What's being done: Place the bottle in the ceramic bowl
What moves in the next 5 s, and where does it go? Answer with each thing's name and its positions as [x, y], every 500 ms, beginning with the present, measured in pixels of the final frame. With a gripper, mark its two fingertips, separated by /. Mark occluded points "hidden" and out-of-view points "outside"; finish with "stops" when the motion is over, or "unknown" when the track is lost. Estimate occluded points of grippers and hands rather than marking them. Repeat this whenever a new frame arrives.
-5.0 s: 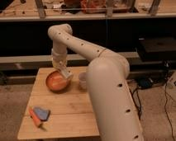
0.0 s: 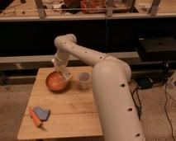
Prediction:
robot's right gripper: [59, 69]/[58, 70] [59, 70]/[58, 70] [58, 70]/[58, 70] [60, 69]/[56, 72] [60, 69]/[55, 72] [61, 68]/[54, 73] stops

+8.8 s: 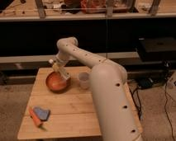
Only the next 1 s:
small plastic bottle: [61, 71] [62, 71] [63, 76]
robot's right gripper: [61, 67]/[54, 72] [64, 66]/[53, 73] [71, 65]/[59, 72]

